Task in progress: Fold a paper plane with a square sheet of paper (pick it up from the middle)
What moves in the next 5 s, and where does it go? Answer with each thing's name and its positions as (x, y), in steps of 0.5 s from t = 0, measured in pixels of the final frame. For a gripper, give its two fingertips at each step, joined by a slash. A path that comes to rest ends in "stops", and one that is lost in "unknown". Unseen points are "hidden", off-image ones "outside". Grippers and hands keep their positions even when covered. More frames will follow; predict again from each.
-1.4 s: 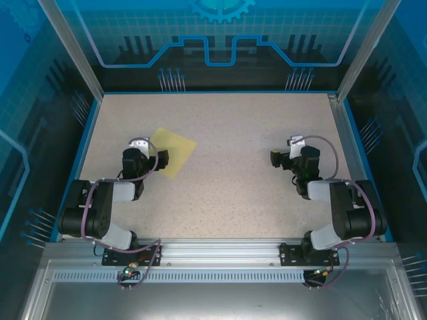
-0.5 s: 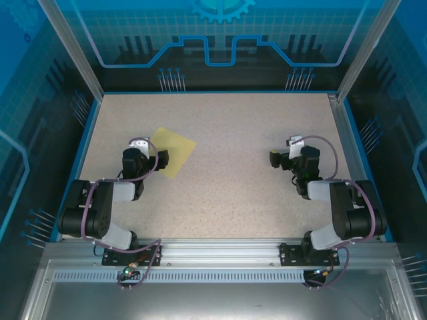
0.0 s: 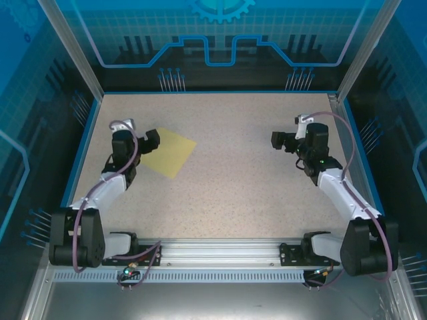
yellow square paper: (167, 152) (167, 152) (168, 153) (174, 156) (183, 162) (183, 162) (205, 168) (216, 171) (221, 173) (226, 175) (230, 175)
robot's left gripper: (131, 139)/(152, 132) (148, 146)/(166, 136) (164, 167)/(181, 157) (192, 174)/(208, 162) (172, 156)/(188, 142) (140, 170)/(157, 155) (150, 168)/(167, 155) (173, 166)/(191, 158) (168, 165)/(188, 156) (173, 166)/(192, 158) (175, 165)/(193, 157)
robot's right gripper: (276, 134)/(299, 134) (251, 150)/(270, 151) (247, 157)/(266, 159) (251, 165)/(271, 168) (230, 158)/(245, 161) (180, 156)/(194, 156) (202, 168)/(215, 168) (238, 166)/(251, 167) (214, 164)/(227, 164) (230, 172)/(243, 173) (228, 169)/(242, 169)

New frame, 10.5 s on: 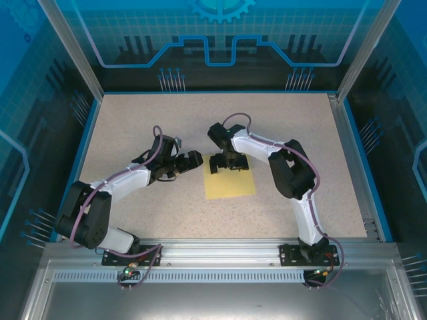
robot's right gripper: (218, 172)/(239, 170) (216, 169)/(238, 167) (218, 169)/(238, 168) (217, 170)/(238, 168) (217, 173)/(239, 171) (217, 173)/(238, 171) (213, 166)/(234, 164) (216, 167)/(235, 166) (218, 167)/(233, 166) (222, 166)/(229, 165) (216, 151)/(220, 152)

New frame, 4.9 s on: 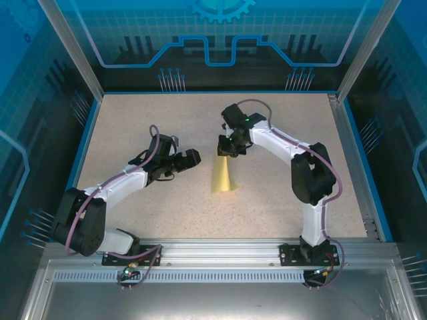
robot's left gripper: (179, 166)/(198, 159) (186, 163)/(202, 155) (201, 167)/(214, 159) (210, 168)/(216, 163) (216, 163)/(217, 163) (229, 155)/(230, 155) (225, 162)/(225, 161) (220, 160)/(221, 160) (219, 162)/(221, 161) (208, 159)/(215, 156) (211, 159)/(215, 157)
robot's right gripper: (221, 155)/(223, 156) (216, 154)/(219, 156) (225, 155)/(229, 158) (226, 157)/(231, 160) (230, 156)/(240, 162) (239, 162)/(253, 170) (239, 164)/(253, 172) (231, 166)/(242, 172) (231, 165)/(240, 170) stops

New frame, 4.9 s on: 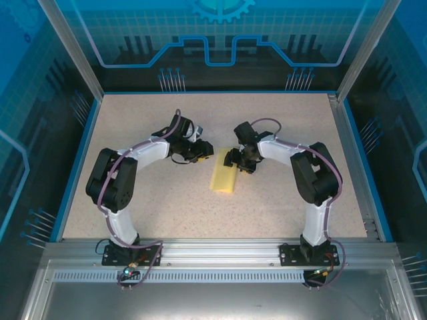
robot's left gripper: (208, 157)/(213, 154) (217, 168)/(220, 166) (217, 171)/(219, 170) (216, 170)/(219, 169) (213, 169)/(219, 166) (200, 158)/(207, 155) (199, 159)/(207, 155) (200, 159)/(207, 156) (200, 160)/(208, 157) (209, 159)/(211, 158) (217, 163)/(217, 163)

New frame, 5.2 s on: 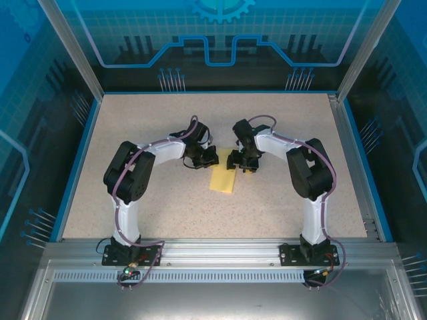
robot's right gripper: (232, 170)/(244, 172) (231, 170)/(244, 172) (232, 163)/(244, 166) (228, 166)/(228, 166) (231, 173)/(231, 173) (233, 176)/(233, 176) (231, 177)/(231, 177) (231, 178)/(231, 178) (230, 184)/(230, 184) (230, 183)/(230, 183) (230, 189)/(230, 189)

